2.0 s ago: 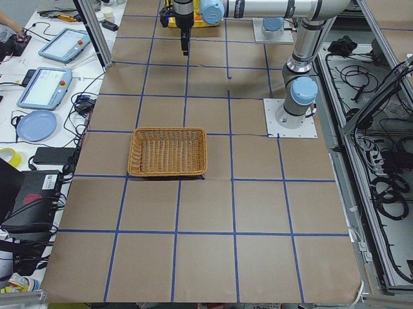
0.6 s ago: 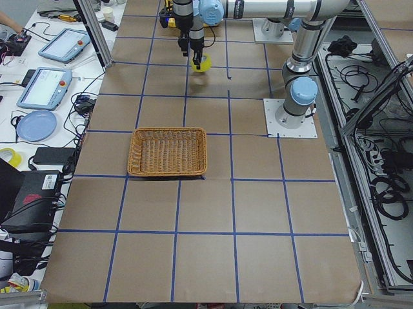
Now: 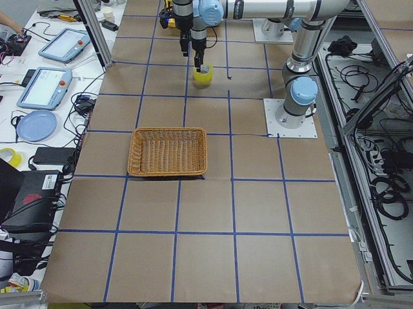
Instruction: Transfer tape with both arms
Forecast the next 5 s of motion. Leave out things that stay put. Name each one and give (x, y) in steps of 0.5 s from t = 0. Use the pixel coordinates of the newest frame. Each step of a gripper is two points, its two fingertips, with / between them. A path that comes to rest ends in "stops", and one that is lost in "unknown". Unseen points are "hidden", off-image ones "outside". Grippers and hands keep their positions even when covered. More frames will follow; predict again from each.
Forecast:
yellow tape roll: (203, 73) (203, 73) (203, 73) (203, 73) (203, 73) (203, 73) (200, 72) (194, 73) (187, 89) (184, 120) (181, 148)
left gripper: (185, 56)/(185, 52) (189, 61)/(189, 57) (193, 66)/(193, 62) (196, 71)/(196, 67) (198, 76)/(198, 71) (200, 81)/(200, 76) (198, 80)/(199, 77) (193, 81)/(194, 78) (184, 98)/(185, 95) (180, 129)/(181, 126) (175, 156)/(176, 152)

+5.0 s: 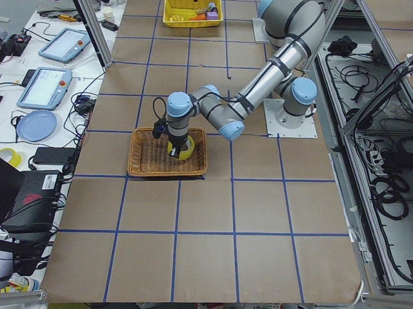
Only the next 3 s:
left gripper: (176, 157)/(177, 154) (170, 140)/(171, 136) (164, 123)/(164, 119) (160, 105)/(160, 101) (173, 85)/(173, 81) (186, 64)/(186, 60) (193, 53)/(193, 50)

